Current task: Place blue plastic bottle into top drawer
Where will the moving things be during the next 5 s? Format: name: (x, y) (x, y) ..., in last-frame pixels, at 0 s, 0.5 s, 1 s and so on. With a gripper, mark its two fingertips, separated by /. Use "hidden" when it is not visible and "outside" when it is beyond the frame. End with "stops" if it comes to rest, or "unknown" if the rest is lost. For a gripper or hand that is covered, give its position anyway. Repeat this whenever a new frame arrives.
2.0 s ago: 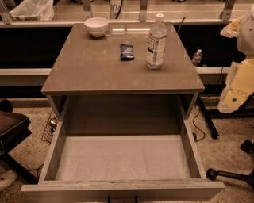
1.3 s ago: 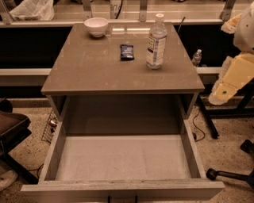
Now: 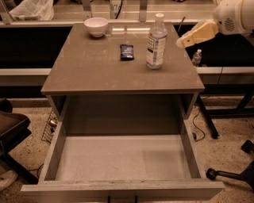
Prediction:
clear plastic bottle with blue and white label: (156, 43) (156, 43) (156, 43) (156, 43) (157, 43) (159, 42) (158, 41) (158, 41) (162, 48) (163, 51) (164, 55)
robot gripper: (178, 43)/(213, 0) (173, 44)/(210, 2) (158, 48)/(198, 17) (149, 43)/(189, 22) (147, 40)/(180, 26) (150, 39)/(171, 30) (150, 38)/(167, 32) (149, 39)/(167, 32) (151, 46)/(171, 38) (153, 51)/(172, 43) (154, 57)/(174, 48)

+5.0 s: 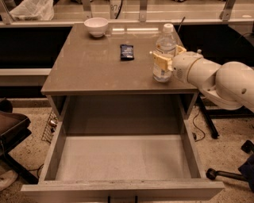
clear plastic bottle with blue and white label: (164, 55) (164, 55) (164, 55) (164, 55) (164, 55) (164, 55) (164, 55) (161, 56) (160, 57) (160, 54) (159, 52)
robot gripper: (154, 57)/(174, 48) (154, 57)/(174, 48) (154, 57)/(174, 48) (154, 57)/(174, 48) (154, 57)/(174, 48) (154, 57)/(174, 48) (154, 57)/(174, 48) (148, 61)/(173, 48) (141, 69)/(177, 46) (143, 62)/(174, 44) (145, 55)/(170, 41)

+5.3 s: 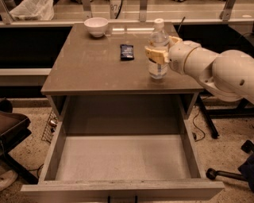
clear plastic bottle with blue and white label: (158, 50) (158, 43) (160, 46) (159, 73) (155, 91) (150, 104) (140, 110) (127, 113) (106, 120) (95, 128) (91, 133)
robot gripper: (146, 50)/(168, 40) (145, 45)/(167, 32) (147, 48)/(171, 34) (146, 75)/(170, 61) (143, 92)/(165, 78) (140, 106)/(158, 91) (130, 114)/(146, 97) (117, 118)/(132, 100) (98, 126)/(110, 105) (87, 136)/(96, 113) (84, 140)/(91, 117)

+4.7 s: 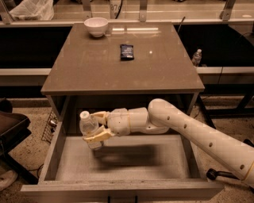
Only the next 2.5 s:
clear plastic bottle with blue and white label: (91, 131) (91, 133) (92, 135) (93, 136) (94, 135) (96, 135)
robot gripper: (84, 139)/(91, 116) (84, 141)/(92, 118) (85, 142)/(92, 120) (86, 145)/(93, 121) (87, 150)/(93, 117) (89, 155)/(94, 114)

